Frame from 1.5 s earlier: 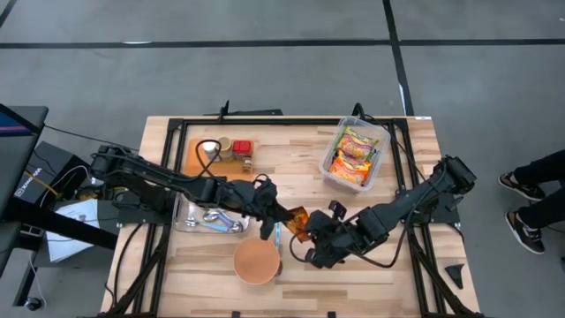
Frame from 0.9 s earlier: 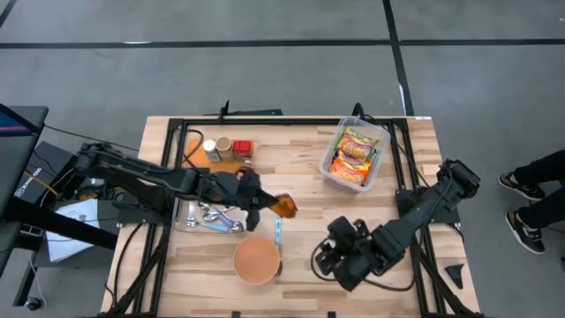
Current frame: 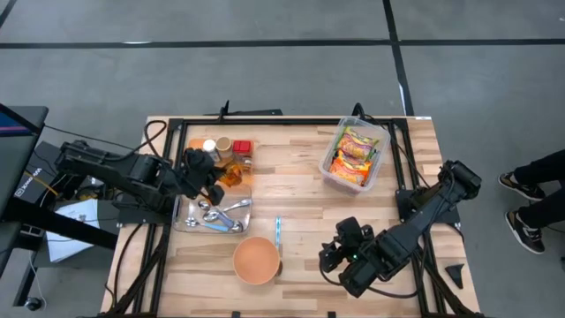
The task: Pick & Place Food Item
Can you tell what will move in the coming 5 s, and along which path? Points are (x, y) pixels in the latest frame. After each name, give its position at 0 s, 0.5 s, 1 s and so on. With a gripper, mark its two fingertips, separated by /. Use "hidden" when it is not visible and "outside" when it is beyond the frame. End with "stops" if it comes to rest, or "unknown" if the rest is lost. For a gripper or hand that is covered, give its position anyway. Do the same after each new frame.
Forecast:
orange-brown food packet: (230, 174) (214, 167) (198, 160) (195, 153) (196, 148) hidden hidden hidden hidden hidden (200, 150)
robot's left gripper: (227, 169)/(227, 169) (211, 165)/(211, 165) (198, 160)/(198, 160) (194, 157)/(194, 157) (197, 150)/(197, 150) (200, 145)/(200, 145) (199, 146)/(203, 147) (196, 141)/(207, 143) (222, 148)/(229, 153) (240, 161)/(243, 168) (242, 174)/(243, 182)
robot's right gripper: (323, 244)/(333, 239) (320, 239)/(331, 233) (318, 235)/(328, 229) (318, 235)/(328, 229) (318, 235)/(328, 229) (317, 233)/(327, 226) (317, 233)/(328, 226) (317, 233)/(327, 227) (316, 232)/(327, 226) (307, 228)/(318, 225) (292, 218)/(304, 218)

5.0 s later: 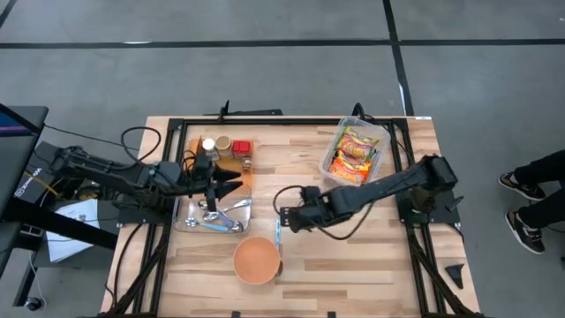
blue-handled spoon: (278, 246) (278, 246) (278, 246) (278, 246) (279, 246) (284, 246) (294, 251) (310, 263) (308, 250) (296, 216) (285, 205)
robot's left gripper: (242, 174)/(243, 182) (240, 182)/(241, 190) (240, 183)/(241, 192) (241, 186)/(241, 194) (241, 186)/(241, 194) (241, 186)/(241, 194) (241, 186)/(241, 194) (241, 186)/(241, 194) (242, 186)/(243, 194) (263, 202)/(265, 211) (277, 200)/(278, 208)
robot's right gripper: (292, 218)/(304, 218) (276, 238)/(288, 239) (271, 236)/(282, 239) (275, 227)/(285, 230) (273, 232)/(283, 234) (292, 232)/(300, 233) (300, 237)/(307, 238) (309, 240)/(311, 240) (302, 228)/(304, 227) (289, 194)/(291, 193) (273, 182)/(275, 180)

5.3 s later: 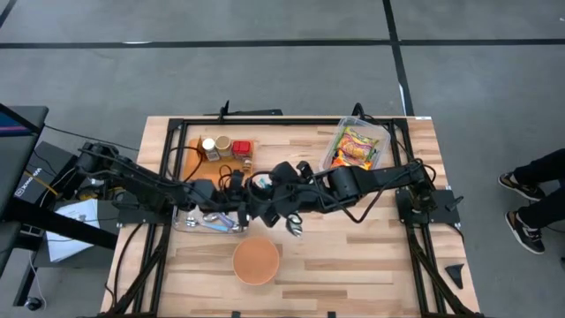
blue-handled spoon: (280, 207) (276, 209) (276, 211) (268, 197) (246, 183) (222, 190) (206, 200) (206, 205) (214, 210) (218, 216) (221, 220)
robot's left gripper: (279, 194)/(279, 202) (279, 198)/(278, 202) (279, 203)/(279, 205) (274, 197)/(274, 198) (253, 172)/(253, 174) (232, 185)/(233, 186) (213, 205)/(213, 207) (207, 204)/(208, 205) (215, 206)/(216, 208) (217, 204)/(218, 211) (229, 195)/(230, 204)
robot's right gripper: (265, 188)/(267, 187) (262, 193)/(263, 191) (264, 196)/(272, 188) (305, 191)/(314, 185) (309, 207)/(319, 202) (310, 210)/(320, 205) (310, 210)/(320, 206) (309, 209)/(319, 204) (308, 207)/(318, 203) (308, 210)/(317, 205) (311, 211)/(320, 206)

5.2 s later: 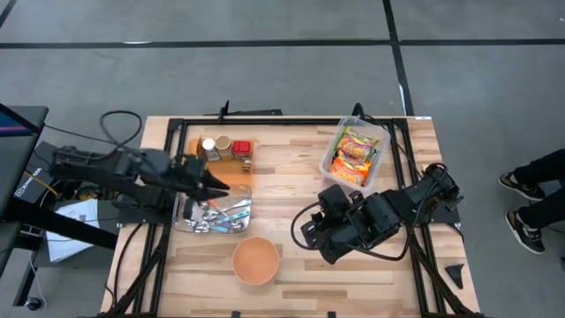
robot's left gripper: (231, 189)/(230, 194) (237, 184)/(237, 184) (223, 183)/(223, 183) (215, 190)/(215, 190) (216, 191)/(216, 191) (218, 192)/(218, 192) (219, 189)/(219, 189) (223, 192)/(223, 192) (226, 196)/(226, 196) (214, 152)/(214, 152) (219, 160)/(219, 160)
robot's right gripper: (311, 214)/(320, 208) (310, 217)/(316, 212) (300, 226)/(300, 225) (286, 225)/(286, 225) (286, 224)/(286, 224) (284, 227)/(284, 227) (285, 231)/(285, 231) (285, 238)/(285, 238) (247, 222)/(247, 222) (259, 200)/(259, 200) (264, 198)/(264, 198)

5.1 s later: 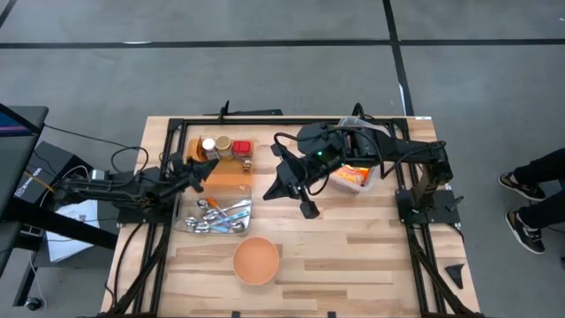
robot's left gripper: (219, 160)/(219, 160) (223, 163)/(223, 163) (230, 188)/(230, 188) stops
robot's right gripper: (264, 198)/(264, 198) (268, 206)/(268, 206) (268, 209)/(268, 209) (258, 194)/(258, 194) (282, 205)/(282, 205) (333, 206)/(333, 206) (347, 208)/(347, 208) (351, 203)/(351, 203) (355, 190)/(355, 190) stops

